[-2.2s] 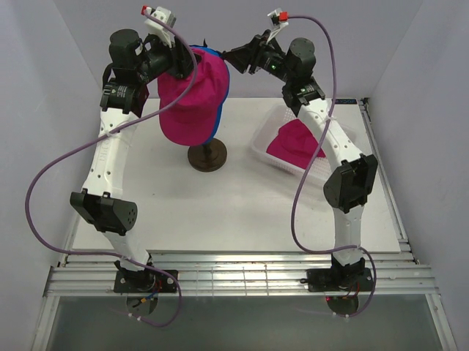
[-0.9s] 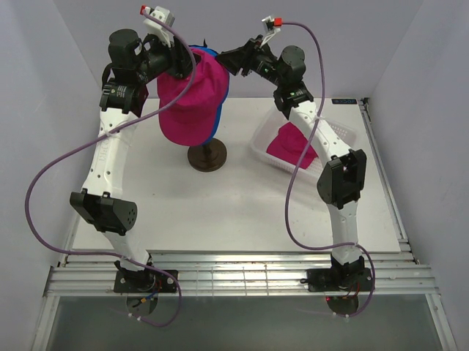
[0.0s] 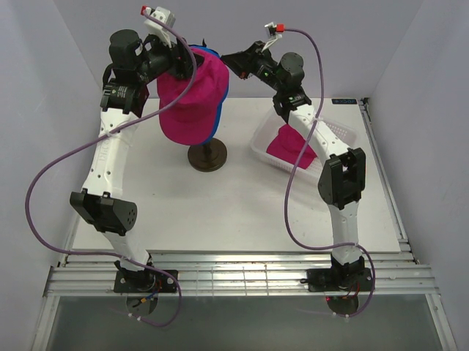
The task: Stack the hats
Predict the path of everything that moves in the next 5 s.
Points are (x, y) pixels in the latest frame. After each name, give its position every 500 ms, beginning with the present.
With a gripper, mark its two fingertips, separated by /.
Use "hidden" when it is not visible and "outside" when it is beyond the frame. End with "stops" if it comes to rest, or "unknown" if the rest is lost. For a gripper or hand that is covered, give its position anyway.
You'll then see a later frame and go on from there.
pink baseball cap: (192, 95) (193, 95) (193, 94) (187, 96) (182, 97) (182, 97) (182, 97) (186, 96) stops
robot's left gripper: (187, 50)/(203, 57) (183, 48)/(204, 58) (168, 50)/(184, 55) (151, 52)/(168, 57) (162, 53)/(178, 59) (170, 54)/(185, 60) (170, 54)/(185, 60) (169, 53)/(188, 61) (169, 54)/(188, 62) (156, 41)/(177, 51) (147, 55)/(167, 60)
robot's right gripper: (222, 57)/(222, 57) (226, 64)/(226, 64) (225, 63)/(226, 63) (223, 67)/(229, 66) (233, 64)/(240, 61) (217, 54)/(222, 49) (215, 59)/(216, 58) (223, 61)/(223, 61) (225, 67)/(225, 67) (226, 69)/(226, 69) (225, 76)/(239, 70)

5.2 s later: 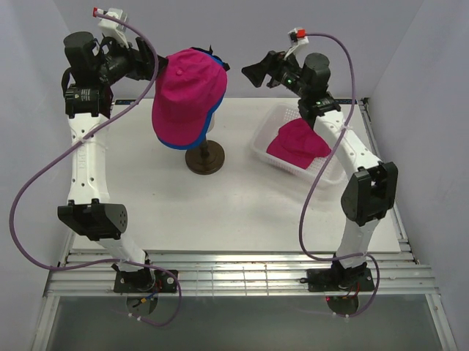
pink baseball cap: (300, 143) (300, 143) (300, 143) (321, 115) (314, 85) (287, 85) (283, 98) (292, 111) (301, 124) (301, 146) (295, 174)
robot's left gripper: (146, 54)/(167, 59) (143, 52)/(164, 59) (138, 60)/(162, 71) (154, 73)/(172, 87) (169, 95)/(182, 112) (211, 112)/(215, 130) (251, 120)/(251, 140) (260, 112)/(261, 113) (265, 121)/(265, 121) (257, 172)/(257, 172) (253, 191)/(253, 191)
robot's right gripper: (244, 68)/(259, 65) (310, 95)/(332, 100) (312, 130)/(321, 131) (320, 119)/(320, 119) (335, 60)/(335, 60) (313, 47)/(313, 47) (300, 45)/(300, 45) (297, 44)/(297, 44) (289, 105)/(315, 90) (328, 135)/(359, 127) (294, 175)/(312, 166)

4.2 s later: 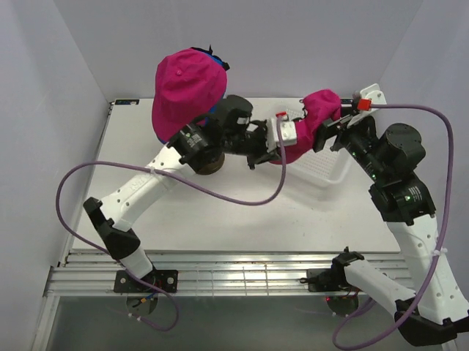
pink baseball cap: (304, 129) (298, 157) (292, 186) (290, 190) (290, 188) (291, 186) (293, 185) (296, 164) (300, 138) (302, 128) (302, 127)
robot's left gripper: (279, 154)/(279, 154) (254, 185)/(254, 185) (253, 189)/(253, 189) (253, 189)/(253, 189) (249, 187)/(249, 187) (246, 188)/(246, 188) (255, 206)/(255, 206) (267, 202)/(267, 202) (281, 154)/(281, 154) (285, 138)/(285, 138) (285, 137)/(285, 137)
robot's right gripper: (306, 121)/(334, 108) (325, 148)/(356, 140) (286, 192)/(304, 182) (287, 180)/(300, 175) (304, 174)/(304, 174) (324, 160)/(324, 160) (337, 140)/(337, 140) (320, 120)/(346, 120) (331, 140)/(361, 125) (318, 172)/(340, 149) (313, 154)/(332, 135)

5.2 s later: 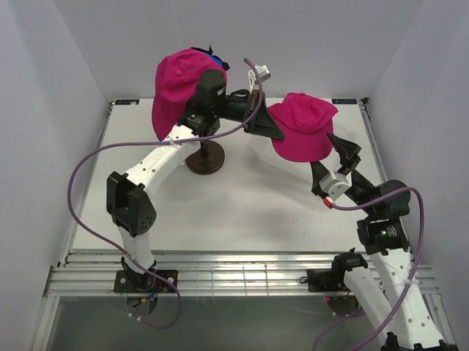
pink baseball cap: (303, 127) (294, 127) (291, 131) (304, 128) (313, 117) (305, 128) (301, 135) (303, 133) (304, 122) (301, 88) (269, 48)
robot's left gripper: (285, 137)/(285, 137) (279, 130)/(279, 130) (278, 132)/(280, 130) (263, 128)/(275, 131) (269, 128)/(273, 134) (303, 145)/(307, 155) (292, 128)/(296, 137) (267, 116)/(277, 131) (274, 129)/(282, 148) (271, 130)/(278, 153) (195, 71)/(217, 90)
robot's right gripper: (307, 152)/(324, 133) (305, 132)/(305, 132) (307, 138)/(307, 138) (318, 130)/(318, 130) (330, 96)/(330, 96) (321, 114)/(321, 114) (320, 128)/(320, 128) (322, 130)/(322, 130) (329, 120)/(329, 120) (321, 80)/(321, 80) (284, 49)/(284, 49)

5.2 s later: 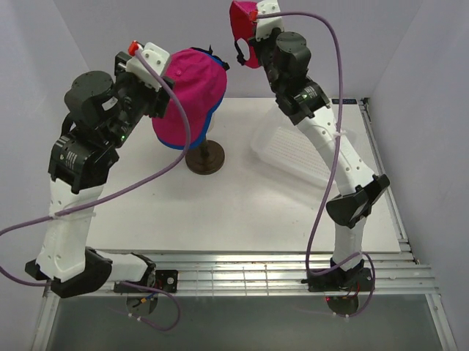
pink baseball cap: (249, 32) (213, 25) (186, 46) (184, 53) (180, 66) (180, 80) (180, 89) (182, 94) (184, 96) stops
robot's left gripper: (147, 71)/(171, 84) (130, 111)/(144, 117) (113, 127)/(126, 129) (129, 133)/(140, 134) (134, 135)/(144, 135) (143, 141)/(151, 141) (145, 141)/(154, 141) (147, 140)/(154, 140) (147, 141)/(155, 140) (145, 142)/(153, 142) (144, 143)/(153, 143)
robot's right gripper: (263, 34)/(263, 34) (212, 34)/(212, 34) (186, 64)/(186, 64) (183, 74)/(183, 74) (177, 94)/(177, 94) (176, 110)/(176, 110) (175, 118)/(175, 118) (173, 125)/(173, 125) (175, 133)/(175, 129) (173, 145)/(171, 131) (167, 168)/(164, 151)

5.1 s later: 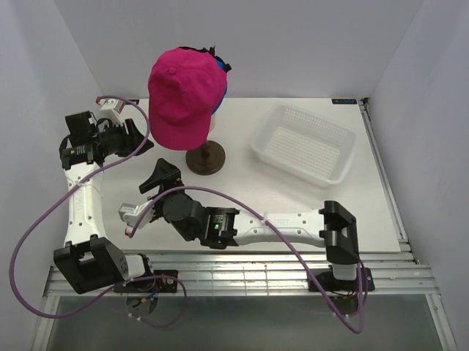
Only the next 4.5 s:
robot's right gripper: (161, 179)/(159, 159) (187, 101)/(195, 86) (215, 42)/(227, 34) (209, 42)/(217, 36) (206, 50)/(213, 47) (210, 52)/(210, 52) (213, 55)/(213, 55) (217, 57)/(217, 57) (220, 58)/(222, 58) (215, 58)/(233, 57)

